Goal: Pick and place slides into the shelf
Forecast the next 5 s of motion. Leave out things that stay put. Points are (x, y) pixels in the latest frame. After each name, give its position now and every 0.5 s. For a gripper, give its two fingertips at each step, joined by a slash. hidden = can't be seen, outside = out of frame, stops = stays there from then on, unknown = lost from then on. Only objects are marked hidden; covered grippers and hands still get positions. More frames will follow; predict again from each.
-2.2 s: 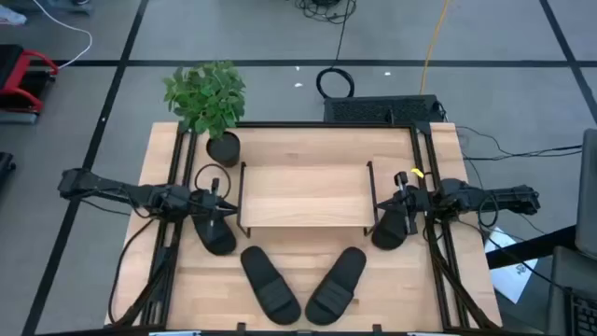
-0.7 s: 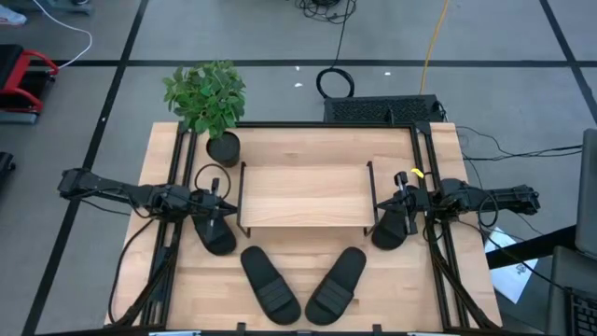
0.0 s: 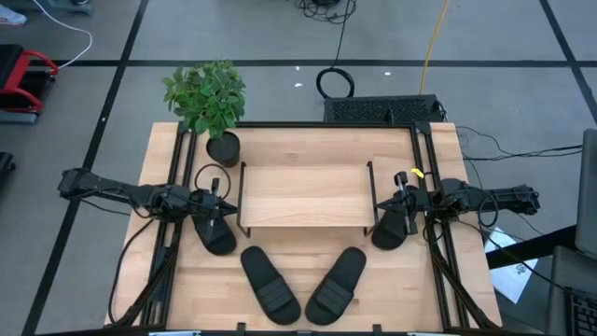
robot's right gripper: (374, 209)/(374, 209) (374, 209)/(374, 209) (374, 209)/(374, 209) (374, 209)/(374, 209) (376, 201)/(376, 200) (391, 183)/(391, 180) (394, 203)/(396, 196) (397, 209)/(402, 199) (401, 218)/(407, 209) (398, 224)/(404, 216) (400, 224)/(402, 221)

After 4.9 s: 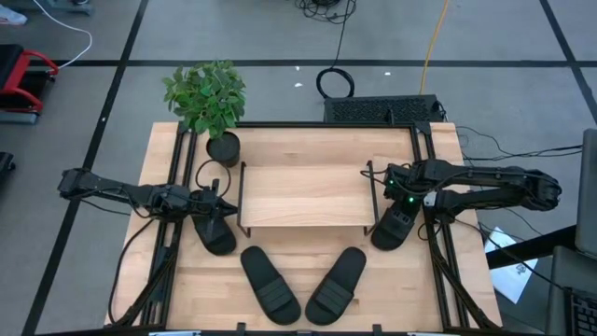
black slide sandal: (397, 218) (400, 212) (408, 185) (401, 160) (373, 161) (354, 180) (354, 190) (353, 196) (353, 194) stops
robot's right gripper: (398, 227)/(402, 222) (401, 218)/(401, 217) (408, 195)/(408, 194) (407, 173)/(407, 173) (375, 174)/(375, 174) (361, 196)/(361, 196) (361, 204)/(360, 204) (360, 202)/(360, 201) (357, 198)/(353, 189) (363, 174)/(359, 161) (366, 180)/(366, 179)

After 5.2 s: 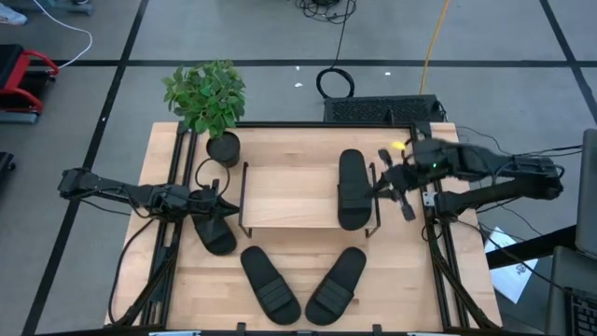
robot's left gripper: (241, 210)/(241, 211) (241, 210)/(241, 211) (241, 210)/(241, 211) (241, 209)/(241, 210) (241, 201)/(241, 202) (241, 201)/(241, 203) (229, 185)/(230, 186) (221, 198)/(221, 199) (216, 210)/(216, 210) (216, 210)/(216, 211) (196, 196)/(196, 196)
robot's right gripper: (364, 196)/(364, 196) (363, 206)/(363, 206) (366, 222)/(366, 222) (380, 222)/(380, 222) (394, 235)/(394, 235) (391, 231)/(391, 231) stops

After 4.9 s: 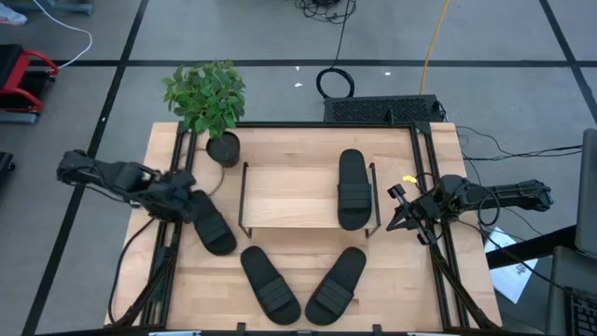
robot's left gripper: (199, 199)/(200, 199) (195, 208)/(195, 208) (215, 227)/(215, 227) (212, 238)/(212, 238) (209, 230)/(209, 230) (213, 225)/(214, 226) (208, 218)/(213, 226) (208, 218)/(214, 228) (207, 222)/(213, 233) (214, 224)/(219, 234) (213, 231)/(215, 235)

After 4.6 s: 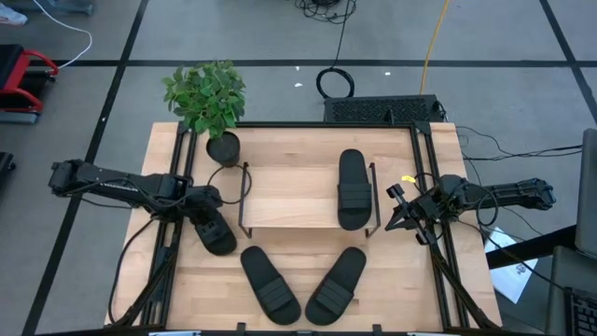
black slide sandal: (211, 223) (207, 218) (202, 213) (216, 217) (261, 190) (284, 183) (290, 184) (293, 185) stops
robot's left gripper: (213, 224)/(218, 235) (213, 234)/(214, 235) (210, 225)/(210, 225) (219, 234)/(219, 234) (262, 210)/(262, 210) (286, 193)/(286, 193) (289, 208)/(289, 208) (291, 204)/(291, 204) (300, 192)/(298, 195) (301, 185)/(296, 199) (299, 174)/(293, 193)

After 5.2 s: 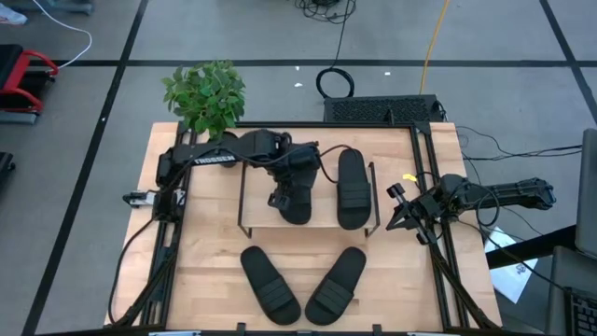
robot's left gripper: (301, 175)/(294, 194) (305, 175)/(299, 193) (297, 196)/(294, 213) (301, 201)/(301, 201) (299, 198)/(299, 207) (296, 195)/(296, 218) (295, 185)/(295, 204) (296, 185)/(295, 202) (297, 191)/(297, 192) (299, 191)/(299, 191) (302, 199)/(302, 199)

